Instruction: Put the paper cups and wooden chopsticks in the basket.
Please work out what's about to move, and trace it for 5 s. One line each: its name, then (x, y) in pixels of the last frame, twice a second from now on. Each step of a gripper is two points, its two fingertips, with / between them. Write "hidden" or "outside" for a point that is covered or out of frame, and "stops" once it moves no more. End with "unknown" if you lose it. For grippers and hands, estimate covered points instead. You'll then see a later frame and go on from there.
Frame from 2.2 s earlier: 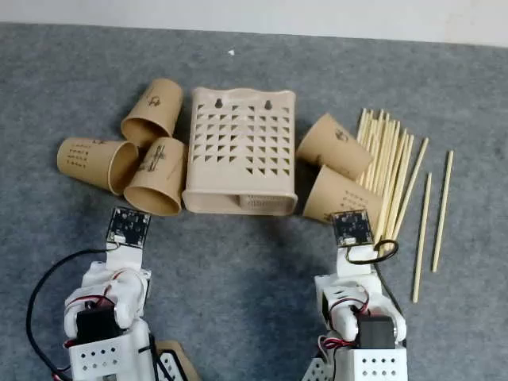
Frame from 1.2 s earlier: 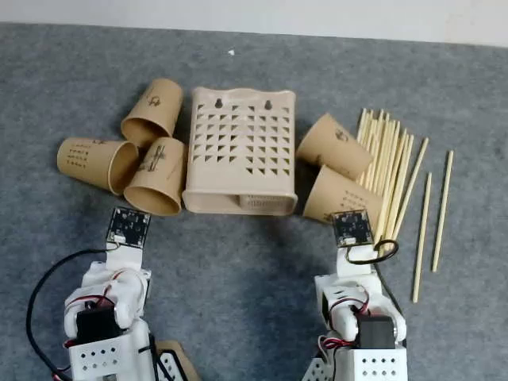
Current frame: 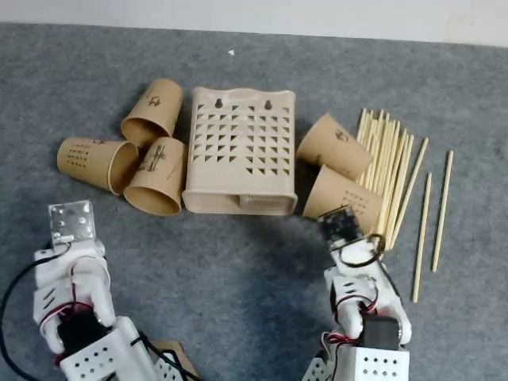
beige plastic basket: (241, 152) (241, 152) (241, 152) (241, 152) (241, 152) (241, 152) (241, 152) (241, 152) (240, 161) (238, 168) (235, 144)
brown paper cup: (153, 113) (153, 113) (153, 113) (153, 113) (153, 113) (153, 113) (153, 113) (153, 113) (153, 113) (140, 112) (77, 107)
left gripper: (83, 266)/(90, 265) (88, 234)/(96, 234) (94, 202)/(101, 203) (99, 182)/(107, 184) (104, 181)/(112, 183) (123, 184)/(130, 186) (150, 189)/(157, 192) (177, 193)/(184, 198) (185, 212)/(193, 217) (180, 243)/(187, 248) (169, 261)/(176, 266)
right gripper: (346, 271)/(354, 268) (351, 248)/(359, 246) (356, 224)/(364, 224) (356, 207)/(364, 208) (350, 202)/(357, 202) (345, 206)/(353, 205) (341, 216)/(349, 215) (338, 225)/(346, 225) (340, 229)/(348, 229) (344, 229)/(352, 229) (344, 229)/(352, 229)

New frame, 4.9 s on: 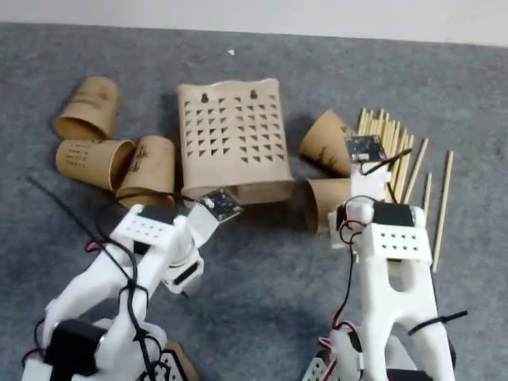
beige plastic basket: (235, 144) (235, 145) (235, 145) (236, 147) (244, 172) (247, 179) (246, 176) (244, 161) stops
brown paper cup: (88, 110) (31, 94) (13, 81) (20, 85) stops
brown paper cup: (342, 205) (341, 205) (341, 205) (341, 203) (341, 203) (343, 197) (346, 191) (354, 185) stops
left gripper: (174, 275)/(181, 280) (149, 205)/(156, 209) (165, 111)/(173, 113) (171, 114)/(179, 116) (182, 127)/(190, 130) (185, 130)/(193, 133) (185, 130)/(193, 133) (190, 130)/(198, 133) (187, 129)/(195, 132) (184, 126)/(192, 129) (176, 121)/(184, 124)
right gripper: (344, 229)/(352, 229) (344, 232)/(352, 232) (339, 233)/(347, 233) (329, 240)/(337, 239) (327, 241)/(335, 240) (319, 245)/(327, 244) (311, 209)/(321, 207) (293, 193)/(311, 188) (303, 189)/(325, 185) (277, 194)/(299, 186) (275, 194)/(297, 186)

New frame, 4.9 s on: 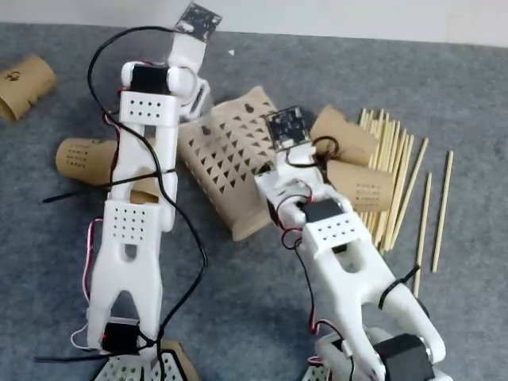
beige plastic basket: (245, 164) (245, 165) (248, 168) (246, 171) (246, 171) (249, 174) (258, 180) (267, 183) (281, 187) (290, 182) (289, 170)
brown paper cup: (353, 187) (353, 187) (355, 189) (356, 190) (356, 190) (359, 190) (369, 189) (375, 190) (379, 191) (381, 190) (383, 189)
left gripper: (183, 121)/(190, 125) (148, 118)/(156, 121) (169, 130)/(177, 133) (184, 135)/(192, 138) (192, 132)/(200, 136) (176, 129)/(184, 133) (185, 139)/(193, 143) (194, 144)/(201, 148) (223, 152)/(231, 157) (242, 164)/(249, 169) (243, 166)/(250, 171)
right gripper: (275, 194)/(297, 186) (277, 196)/(298, 188) (284, 207)/(306, 199) (286, 211)/(307, 203) (287, 211)/(309, 203) (292, 211)/(313, 204) (302, 214)/(323, 207) (307, 223)/(327, 216) (309, 235)/(326, 228) (309, 242)/(325, 236) (315, 223)/(329, 219)

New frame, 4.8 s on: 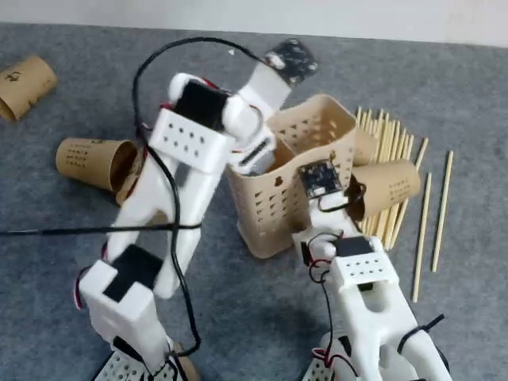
beige plastic basket: (291, 175) (286, 164) (289, 166) (292, 169) (298, 171) (302, 173) (302, 173) (302, 173) (294, 172) (275, 168) (256, 165)
left gripper: (250, 169)/(257, 175) (233, 161)/(240, 167) (228, 161)/(235, 166) (224, 160)/(231, 165) (227, 173)/(234, 179) (217, 175)/(225, 180) (205, 145)/(212, 150) (240, 139)/(247, 144) (258, 138)/(265, 144) (253, 145)/(259, 151) (247, 152)/(253, 158)
right gripper: (308, 241)/(322, 236) (325, 195)/(338, 194) (337, 187)/(349, 186) (349, 178)/(361, 179) (357, 174)/(368, 175) (370, 169)/(381, 171) (383, 180)/(394, 182) (372, 228)/(382, 230) (365, 259)/(375, 260) (364, 262)/(373, 263) (362, 266)/(371, 267)

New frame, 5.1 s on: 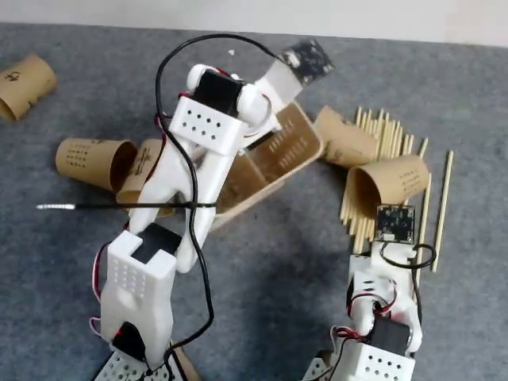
beige plastic basket: (252, 164) (237, 154) (229, 146) (225, 141) (225, 141) (229, 138) (238, 133) (237, 129) (226, 86) (221, 78) (210, 79)
left gripper: (246, 153)/(252, 160) (211, 136)/(215, 141) (171, 111)/(178, 114) (130, 105)/(138, 105) (146, 133)/(153, 133) (161, 143)/(169, 145) (175, 128)/(180, 133) (176, 112)/(181, 118) (181, 90)/(188, 94) (167, 86)/(175, 89) (157, 80)/(165, 82)

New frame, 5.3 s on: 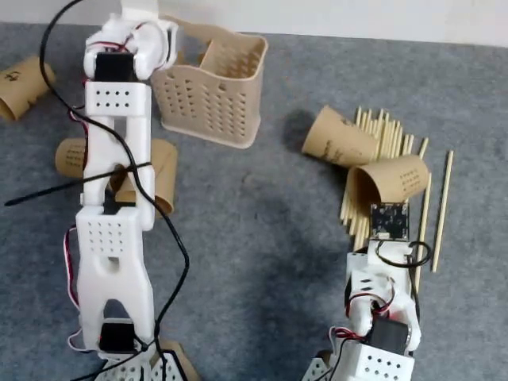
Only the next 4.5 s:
beige plastic basket: (202, 80) (202, 80) (202, 80) (202, 80) (202, 80) (205, 80) (218, 74) (227, 74) (224, 95) (217, 125)
left gripper: (151, 77)/(159, 78) (183, 83)/(190, 82) (214, 89)/(222, 86) (223, 88)/(231, 85) (217, 84)/(224, 79) (221, 90)/(229, 85) (215, 94)/(222, 89) (205, 97)/(212, 93) (192, 111)/(199, 109) (178, 135)/(186, 136)

